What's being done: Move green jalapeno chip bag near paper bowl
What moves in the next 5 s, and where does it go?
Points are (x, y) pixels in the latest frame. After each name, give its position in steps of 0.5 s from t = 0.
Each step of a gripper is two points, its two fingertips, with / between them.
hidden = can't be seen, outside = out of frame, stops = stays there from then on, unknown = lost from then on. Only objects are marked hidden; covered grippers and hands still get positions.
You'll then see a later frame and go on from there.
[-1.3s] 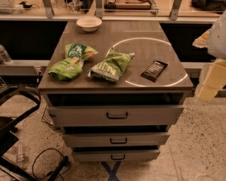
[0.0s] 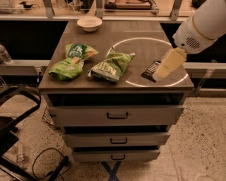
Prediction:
green jalapeno chip bag: (112, 66) (112, 66) (112, 66) (111, 66) (108, 67) (105, 68) (104, 66) (103, 66) (108, 58) (117, 46) (125, 34)
robot gripper with yellow fingers: (155, 78)/(174, 37) (136, 66)/(157, 30) (126, 60)/(150, 27) (119, 61)/(142, 32) (106, 71)/(126, 47) (97, 77)/(114, 60) (99, 72)/(105, 68) (99, 72)/(103, 69) (104, 64)/(108, 61) (112, 51)/(116, 49) (121, 39)/(125, 36)

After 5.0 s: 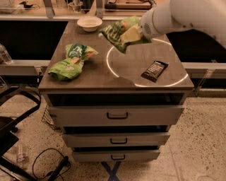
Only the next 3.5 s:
green jalapeno chip bag: (125, 34) (136, 14) (139, 7) (134, 4) (126, 0) (122, 3) stops
robot gripper with yellow fingers: (121, 39)/(125, 36) (132, 16)/(136, 14) (135, 8)/(139, 6) (130, 5)/(134, 3) (123, 1)/(126, 0) (119, 5)/(122, 4) stops

